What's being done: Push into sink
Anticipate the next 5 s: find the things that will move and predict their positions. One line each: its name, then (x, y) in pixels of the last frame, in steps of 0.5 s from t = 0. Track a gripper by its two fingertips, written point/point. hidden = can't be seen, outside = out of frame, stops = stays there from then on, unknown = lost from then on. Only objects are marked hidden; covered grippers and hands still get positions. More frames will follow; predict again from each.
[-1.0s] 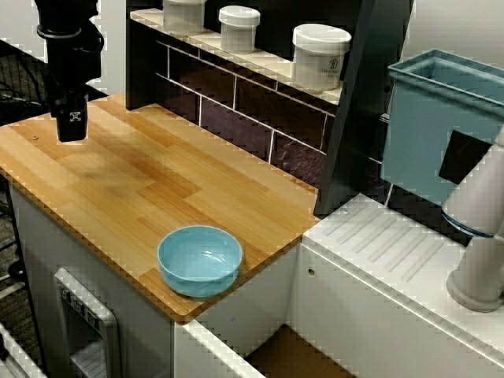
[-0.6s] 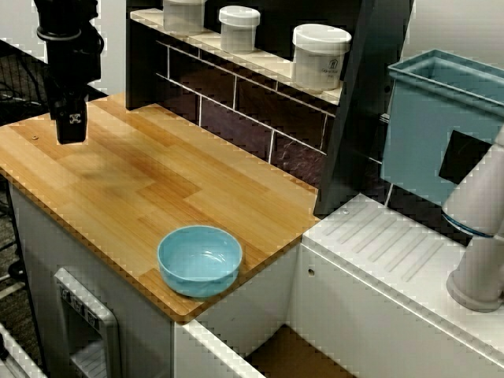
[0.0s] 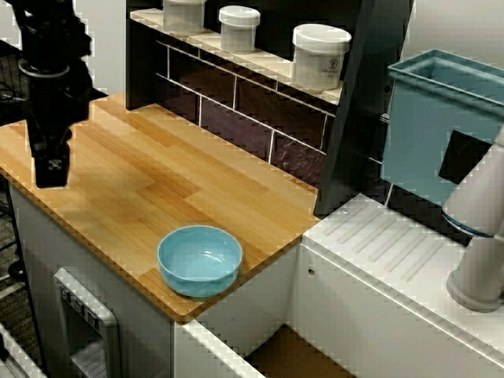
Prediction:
light blue bowl: (199, 261) (199, 261) (199, 261) (199, 261) (199, 261) (202, 260) (207, 259) (221, 257) (241, 252) (261, 275) (279, 318)
black robot gripper: (52, 186)/(55, 181) (73, 202)/(76, 197) (91, 217)/(94, 212) (108, 238)/(111, 233) (121, 256)/(124, 252) (133, 263)/(136, 258) (150, 268)/(154, 263) (166, 269)/(169, 264) (186, 267)/(189, 262) (203, 270)/(207, 265) (216, 274)/(220, 269)

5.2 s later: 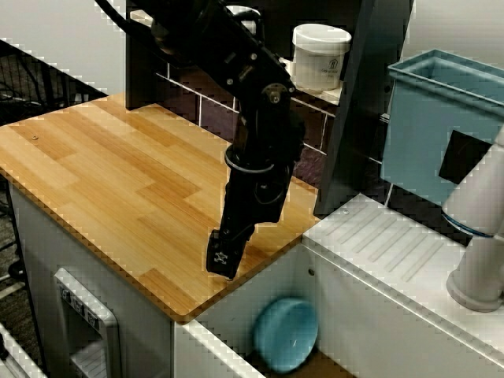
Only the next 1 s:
black robot gripper: (220, 276)/(225, 271) (213, 245)/(218, 240) (211, 239)/(216, 235)

